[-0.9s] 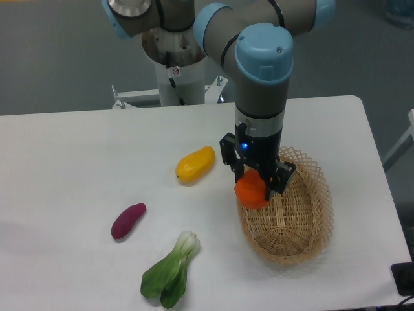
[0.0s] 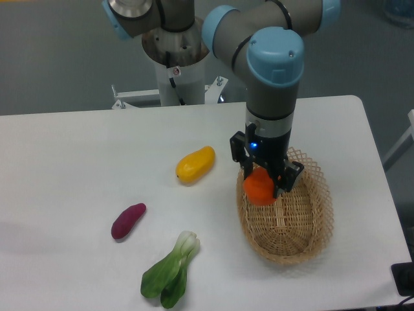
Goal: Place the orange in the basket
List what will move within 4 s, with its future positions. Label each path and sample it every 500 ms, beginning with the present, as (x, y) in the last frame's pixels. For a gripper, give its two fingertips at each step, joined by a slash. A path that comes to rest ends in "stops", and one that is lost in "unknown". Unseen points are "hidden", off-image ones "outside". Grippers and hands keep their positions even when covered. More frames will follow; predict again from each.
orange: (261, 187) (273, 184) (271, 178) (268, 170) (269, 172) stops
gripper: (274, 192)/(252, 179) (286, 192)/(267, 179) (280, 180)/(264, 167) (276, 176)/(263, 162) (277, 178)/(265, 163) (280, 180)/(262, 159) (287, 182)/(265, 158) (294, 183)/(271, 159) (299, 185)/(275, 162)

